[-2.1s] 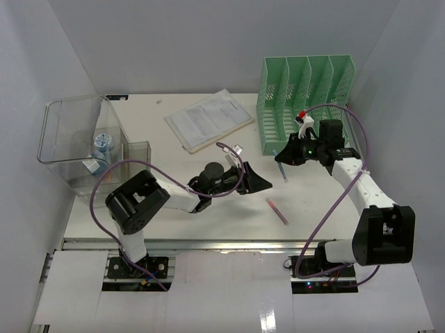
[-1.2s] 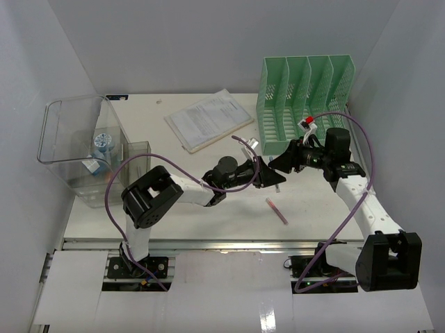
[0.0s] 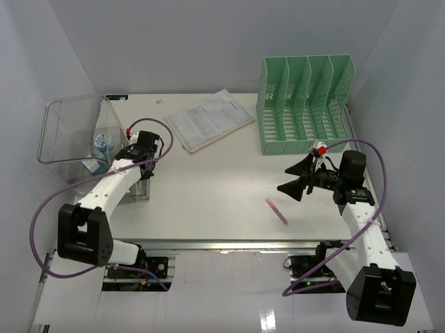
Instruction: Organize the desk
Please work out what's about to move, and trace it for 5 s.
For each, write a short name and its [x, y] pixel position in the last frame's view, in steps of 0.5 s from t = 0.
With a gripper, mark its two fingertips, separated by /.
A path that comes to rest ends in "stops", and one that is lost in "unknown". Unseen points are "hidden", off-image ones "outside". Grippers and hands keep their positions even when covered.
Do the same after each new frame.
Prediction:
pink pen: [277, 211] [277, 211] [277, 211] [276, 210] [273, 202] [270, 186] [268, 177] [268, 178] hidden hidden hidden
robot's left gripper: [134, 177]/[137, 177] [130, 167]/[142, 167] [150, 164]/[168, 161] [179, 189]/[192, 186] [194, 204]/[200, 201] [232, 207]/[241, 205] [271, 183]/[278, 183] [278, 185]/[279, 185] [234, 191]/[236, 191] [158, 177]/[161, 177] [138, 170]/[143, 170]
robot's right gripper: [277, 186]/[284, 171] [277, 189]/[285, 175] [272, 205]/[283, 189] [269, 216]/[278, 203] [271, 206]/[273, 204] [264, 180]/[265, 179] [262, 170]/[263, 170] [264, 174]/[268, 171] [278, 177]/[283, 165] [283, 182]/[287, 171] [286, 182]/[289, 170]

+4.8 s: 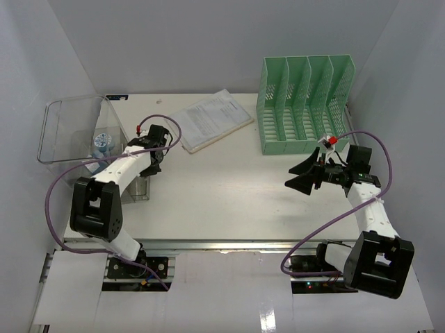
clear plastic drawer: [135, 171] [135, 171] [132, 172] [120, 172] [115, 173] stops
white document folder: [209, 120] [209, 120] [209, 120] [209, 120] [209, 120] [209, 120] [209, 120] [208, 121] [203, 128] [205, 156] [205, 169]
robot's left gripper: [142, 175]/[145, 175] [131, 168]/[146, 167] [160, 162]/[166, 162] [139, 172]/[158, 170] [131, 167]/[151, 164] [190, 150]/[208, 157] [206, 129]/[219, 140] [212, 134]/[216, 137] [205, 143]/[205, 144] [209, 169]/[209, 169] [218, 176]/[218, 176]
robot's right gripper: [285, 182]/[288, 170] [286, 182]/[289, 171] [287, 182]/[290, 171] [288, 181]/[292, 170] [289, 181]/[292, 170] [289, 181]/[292, 169] [289, 182]/[291, 171] [289, 182]/[291, 171] [286, 188]/[289, 174] [260, 185]/[269, 177] [239, 157]/[252, 162]

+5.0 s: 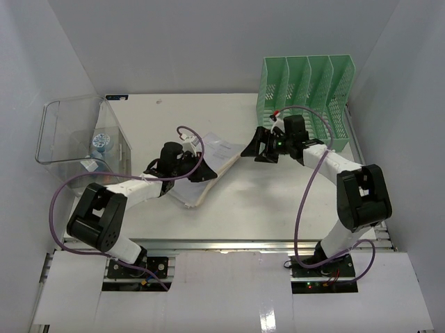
white document folder: [205, 169] [207, 175] [208, 181] [216, 184] [238, 126] [285, 81] [289, 79] [290, 80] [299, 67] [305, 65] [298, 75]
robot's left gripper: [217, 175]/[217, 175] [221, 180]/[222, 180] [225, 183]/[226, 183] [221, 181]/[230, 181] [192, 168]/[204, 179] [178, 185]/[191, 193] [175, 190]/[187, 197] [176, 191]/[188, 196] stops
robot's right gripper: [241, 155]/[254, 159] [232, 154]/[245, 162] [233, 160]/[237, 163] [233, 158]/[233, 158] [247, 116]/[247, 115] [299, 71]/[299, 71] [322, 65]/[323, 65] [306, 72]/[306, 72] [320, 58]/[321, 58] [325, 58]/[326, 58] [313, 68]/[313, 68]

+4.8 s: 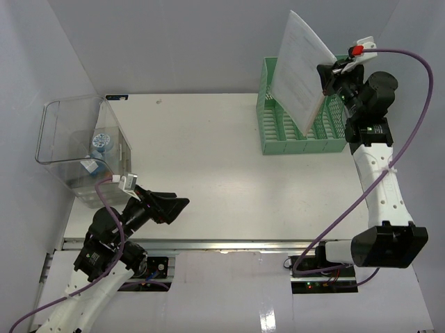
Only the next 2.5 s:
white document folder: [302, 73] [292, 79] [283, 85] [280, 97] [282, 98] [286, 98]
robot's right gripper: [320, 65]/[320, 65] [289, 75]/[290, 75] [289, 72]/[290, 72] [285, 90]/[286, 90] [280, 96]/[301, 86] [286, 155]/[306, 138]

